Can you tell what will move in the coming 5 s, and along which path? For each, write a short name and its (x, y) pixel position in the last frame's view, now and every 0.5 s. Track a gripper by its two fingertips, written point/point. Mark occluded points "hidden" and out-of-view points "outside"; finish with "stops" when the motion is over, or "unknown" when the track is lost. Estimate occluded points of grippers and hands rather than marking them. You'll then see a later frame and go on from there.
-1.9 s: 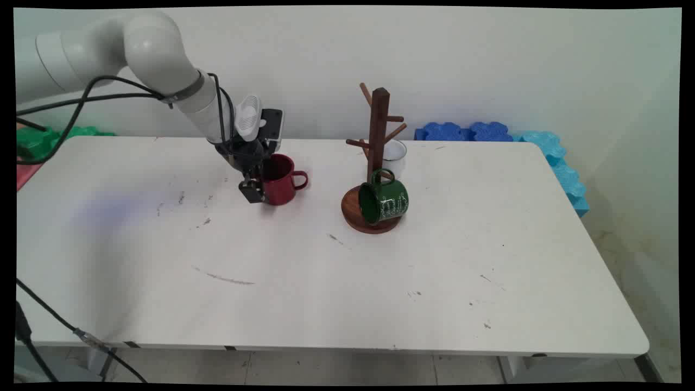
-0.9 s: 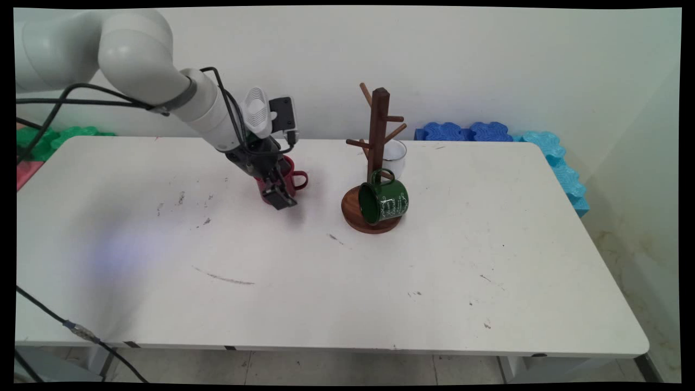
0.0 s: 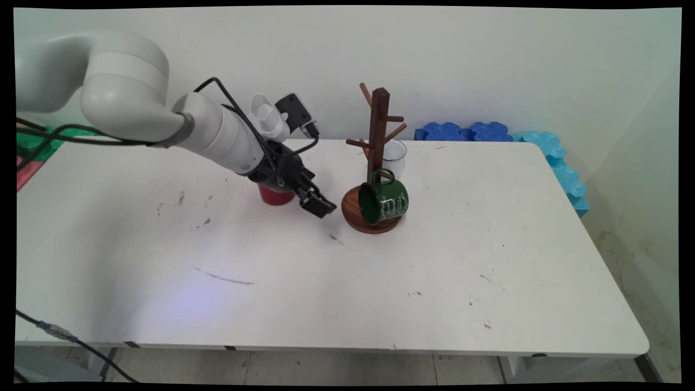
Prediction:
black robot gripper: (329, 213)/(312, 190) (344, 208)/(326, 190) (354, 206)/(337, 191) (364, 204)/(348, 191) (376, 205)/(359, 192) (384, 209)/(367, 196) (387, 214)/(370, 200) (391, 211)/(374, 198) (395, 207)/(383, 197) (393, 202)/(388, 197) (394, 204)/(390, 198)

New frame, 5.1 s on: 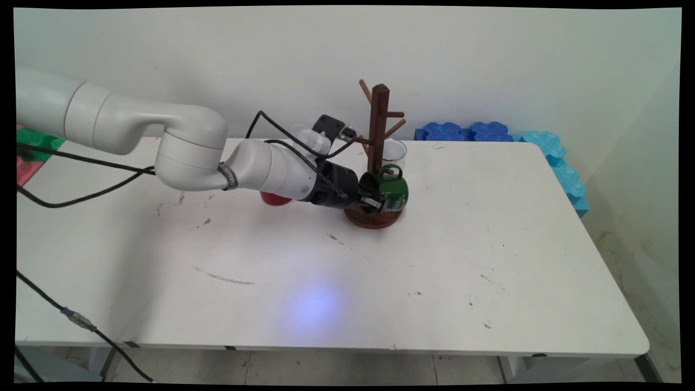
green mug: (386, 191) (390, 192) (394, 192) (390, 192) (365, 182) (329, 175) (308, 183) (319, 190) (321, 189) (312, 187) (298, 190)
black robot gripper: (394, 204)/(390, 199) (397, 205)/(393, 199) (401, 205)/(396, 200) (397, 205)/(393, 199) (371, 198)/(368, 192) (338, 192)/(335, 186) (314, 200)/(312, 194) (323, 206)/(321, 201) (322, 206)/(320, 200) (309, 205)/(308, 199) (292, 207)/(292, 202)

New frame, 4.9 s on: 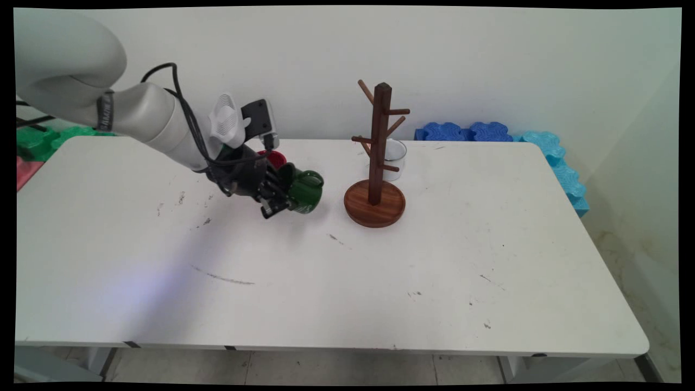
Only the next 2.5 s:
green mug: (301, 189) (278, 196) (258, 203) (248, 209) (249, 214) (252, 217)
black robot gripper: (295, 206)/(295, 201) (270, 213)/(271, 208) (250, 220)/(251, 215) (240, 225)/(241, 220) (242, 231)/(243, 225) (245, 234)/(247, 228)

